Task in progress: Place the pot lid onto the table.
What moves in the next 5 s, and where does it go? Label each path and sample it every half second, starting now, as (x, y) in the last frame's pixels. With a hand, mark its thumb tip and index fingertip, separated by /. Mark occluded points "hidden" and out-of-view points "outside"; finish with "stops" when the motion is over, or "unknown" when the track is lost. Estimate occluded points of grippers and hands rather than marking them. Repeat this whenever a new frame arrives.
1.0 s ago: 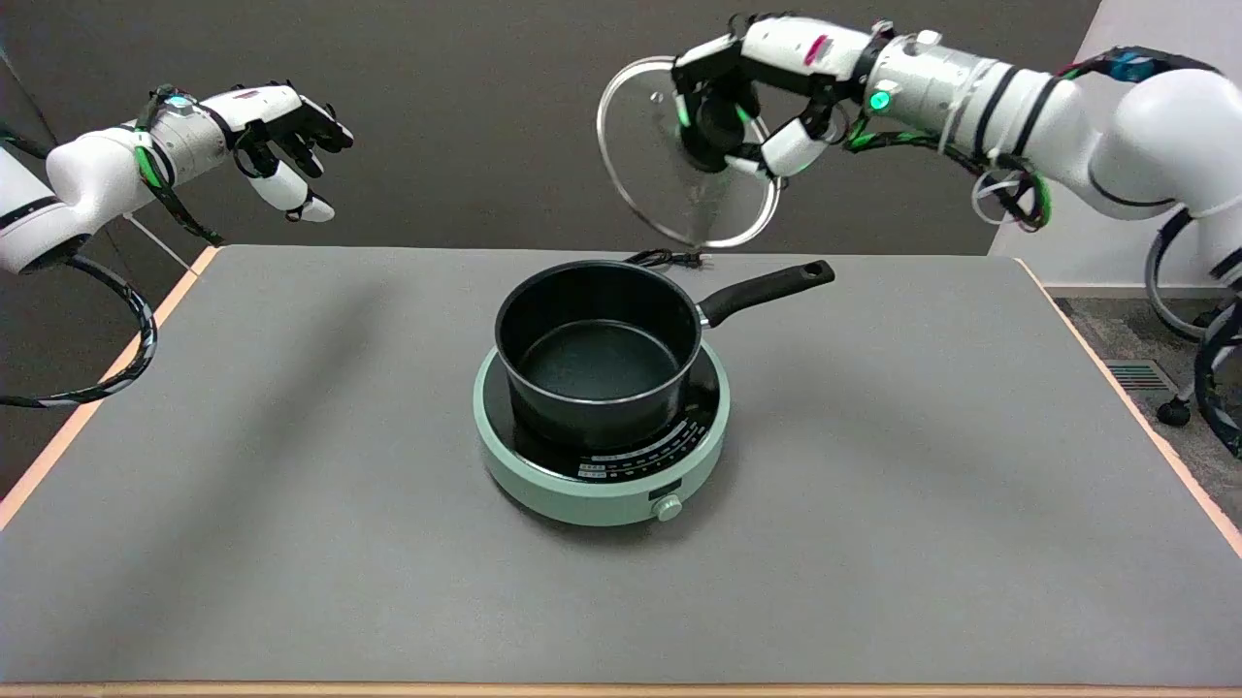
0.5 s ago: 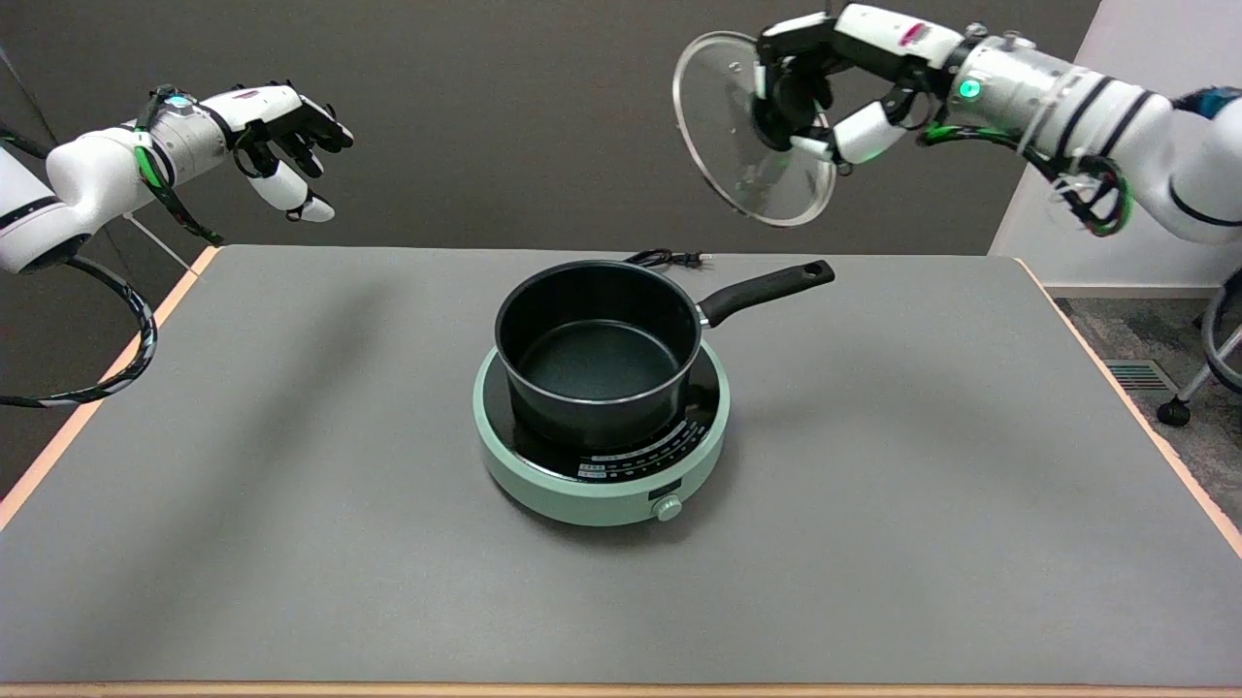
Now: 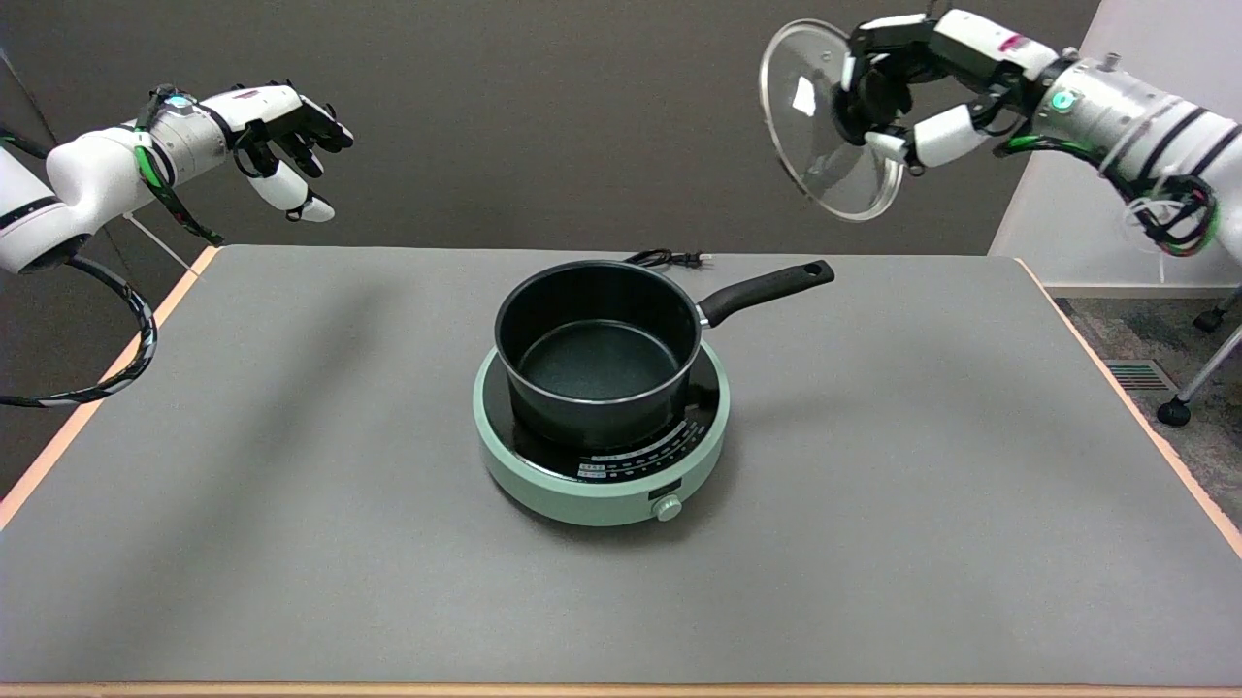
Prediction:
glass pot lid with black knob: (831, 120) (889, 116) (936, 115) (976, 134) (1010, 177) (1025, 226) (1022, 268) (1023, 307) (1018, 341) (1002, 376) (961, 405)
right robot hand: (869, 140)/(846, 85) (926, 138)/(912, 83) (972, 143)/(967, 87) (1008, 166)/(1009, 112) (1037, 209)/(1042, 157) (1053, 256)/(1055, 206) (1051, 297)/(1052, 247) (1053, 336)/(1052, 290) (1049, 366)/(1046, 321) (1046, 389)/(1039, 347) (1047, 370)/(1035, 331)

